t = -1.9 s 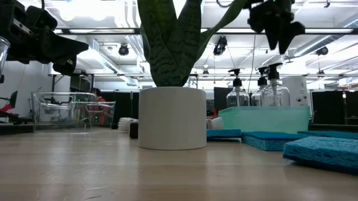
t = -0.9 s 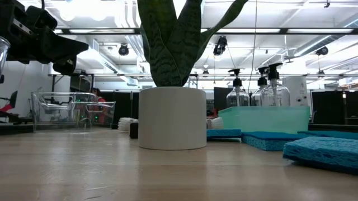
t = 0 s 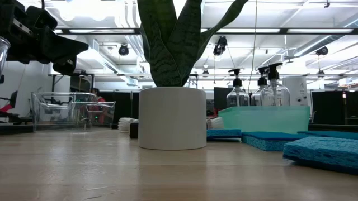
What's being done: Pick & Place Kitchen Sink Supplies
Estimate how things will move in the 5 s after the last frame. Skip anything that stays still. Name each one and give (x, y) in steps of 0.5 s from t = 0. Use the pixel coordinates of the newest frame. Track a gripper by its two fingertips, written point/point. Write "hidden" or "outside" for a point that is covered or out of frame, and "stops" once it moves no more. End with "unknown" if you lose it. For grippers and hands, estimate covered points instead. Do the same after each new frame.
clear soap dispenser with black pump: hidden hidden hidden hidden hidden hidden hidden (305, 47) (278, 62) (263, 57) (244, 59)
robot's right gripper: outside outside outside outside outside outside outside outside (266, 27)/(270, 31) (260, 22)/(263, 26) (238, 22)/(241, 25)

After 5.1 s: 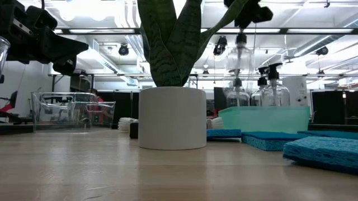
clear soap dispenser with black pump: (239, 60) (240, 76) (241, 89) (240, 93) (241, 95) stops
robot's right gripper: (238, 28)/(241, 31) (237, 44)/(240, 46) (237, 56)/(240, 57) (234, 58)/(238, 60) (236, 60)/(240, 62) (233, 53)/(239, 56) (227, 25)/(233, 32) outside/(237, 5) outside outside outside

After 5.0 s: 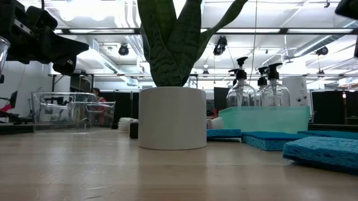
blue sponge: (332, 137) (332, 137) (332, 137) (333, 137) (334, 134) (323, 66) hidden hidden hidden hidden hidden
robot's left gripper: (88, 49)/(88, 49) (89, 35)/(89, 35) (82, 16)/(82, 16) (82, 16)/(82, 16) (80, 5)/(80, 5) outside outside outside outside outside outside
robot's right gripper: outside outside outside/(355, 123) outside/(357, 144) outside (353, 47)/(353, 48) outside outside outside outside outside

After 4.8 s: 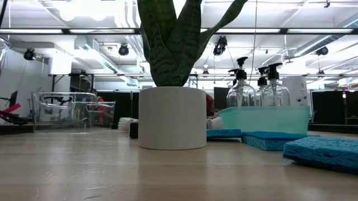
robot's right gripper: outside outside outside outside outside outside outside outside (337, 21)/(324, 27) outside/(351, 70) outside

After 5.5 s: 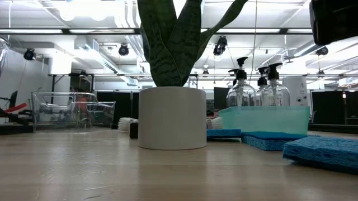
blue sponge: (327, 154) (327, 154) (326, 152) (325, 114) hidden hidden hidden hidden hidden hidden hidden

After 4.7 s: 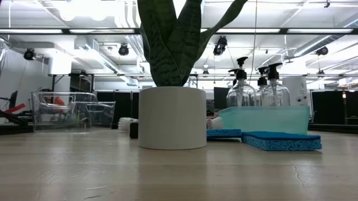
robot's right gripper: outside outside outside outside outside outside outside outside outside/(320, 2) (306, 79)/(292, 76) (302, 119)/(290, 113)

